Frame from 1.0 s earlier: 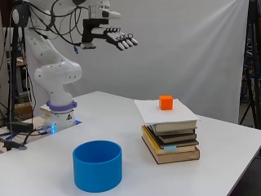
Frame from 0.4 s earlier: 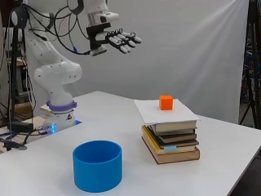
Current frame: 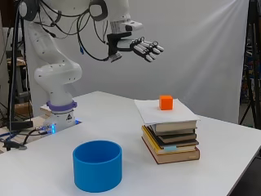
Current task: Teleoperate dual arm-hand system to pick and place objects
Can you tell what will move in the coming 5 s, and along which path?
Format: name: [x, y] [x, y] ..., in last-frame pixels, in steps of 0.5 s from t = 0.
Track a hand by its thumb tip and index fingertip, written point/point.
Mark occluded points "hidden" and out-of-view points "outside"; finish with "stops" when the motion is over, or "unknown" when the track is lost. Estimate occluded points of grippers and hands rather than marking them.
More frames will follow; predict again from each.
orange cube: [166, 102] [166, 102] [166, 102] [166, 99] [164, 83] [150, 75] [118, 93] [104, 115] [101, 140] [99, 160] [99, 160]
five-fingered robot hand: [150, 53]/[163, 51] [164, 62]/[178, 60] [170, 79]/[184, 78] [165, 93]/[176, 92] [164, 80]/[171, 80] [149, 71]/[155, 71] [117, 87]/[121, 91] [108, 97]/[107, 104] [115, 103]/[107, 113] [123, 97]/[111, 105] [134, 53]/[132, 44]

